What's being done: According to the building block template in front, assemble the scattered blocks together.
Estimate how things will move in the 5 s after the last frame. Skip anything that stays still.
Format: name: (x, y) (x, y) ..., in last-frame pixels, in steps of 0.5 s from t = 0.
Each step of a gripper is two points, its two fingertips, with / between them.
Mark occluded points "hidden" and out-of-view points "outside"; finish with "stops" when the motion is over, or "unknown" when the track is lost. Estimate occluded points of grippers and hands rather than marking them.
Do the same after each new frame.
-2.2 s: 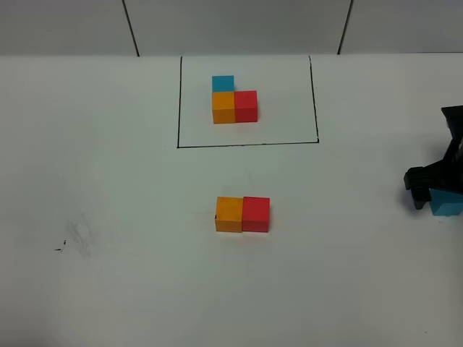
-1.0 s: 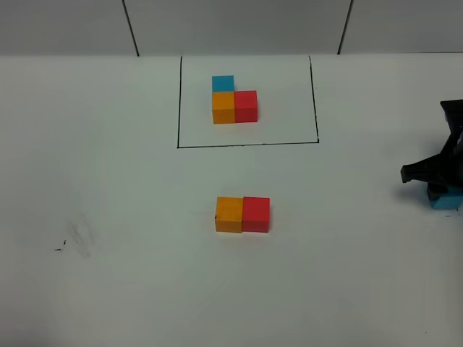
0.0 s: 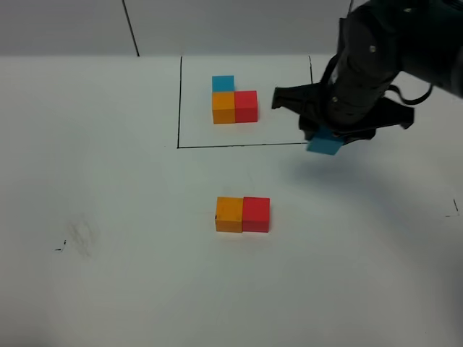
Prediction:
blue cube: (326, 138) (268, 148) (231, 156) (226, 162) (229, 168) (231, 172) (230, 175) (230, 181) (229, 186) (229, 193) (229, 196)
black gripper: (308, 140)/(343, 144) (251, 151)/(284, 153) (215, 161)/(247, 161) (211, 168)/(243, 167) (213, 174)/(245, 173) (216, 177)/(247, 176) (215, 181)/(246, 180) (215, 186)/(246, 185) (214, 192)/(245, 191) (214, 200)/(244, 198) (214, 204)/(244, 202)

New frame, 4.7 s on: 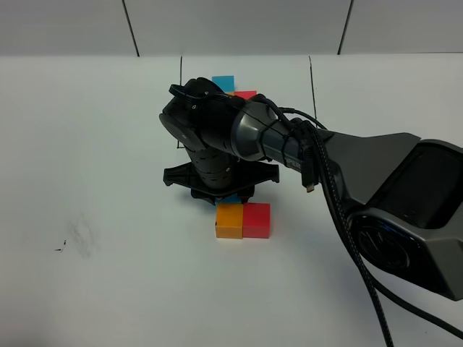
black gripper: (214, 204)/(244, 202) (214, 204)/(244, 202) (214, 204)/(244, 202) (209, 201)/(251, 197) (204, 198)/(258, 191) (199, 195)/(265, 185) outside outside outside outside outside

